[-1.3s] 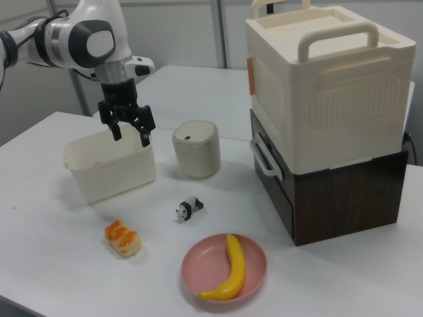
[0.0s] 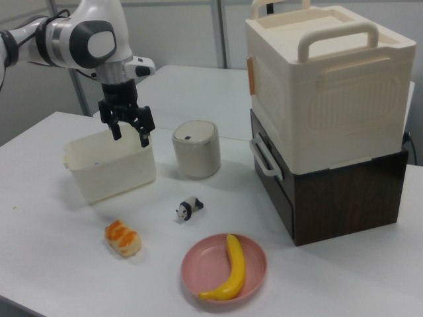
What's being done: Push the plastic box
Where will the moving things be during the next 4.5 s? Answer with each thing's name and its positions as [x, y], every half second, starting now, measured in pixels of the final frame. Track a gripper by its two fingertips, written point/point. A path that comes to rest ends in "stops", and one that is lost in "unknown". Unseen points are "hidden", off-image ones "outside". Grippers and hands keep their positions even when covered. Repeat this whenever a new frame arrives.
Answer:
robot gripper: [118, 139]/[145, 146] [120, 139]/[148, 147] [111, 139]/[140, 145] [101, 138]/[132, 143] [103, 151]/[137, 148] [104, 162]/[137, 155] [104, 171]/[135, 162] [110, 161]/[142, 155] [115, 152]/[148, 148] [124, 136]/[154, 139]

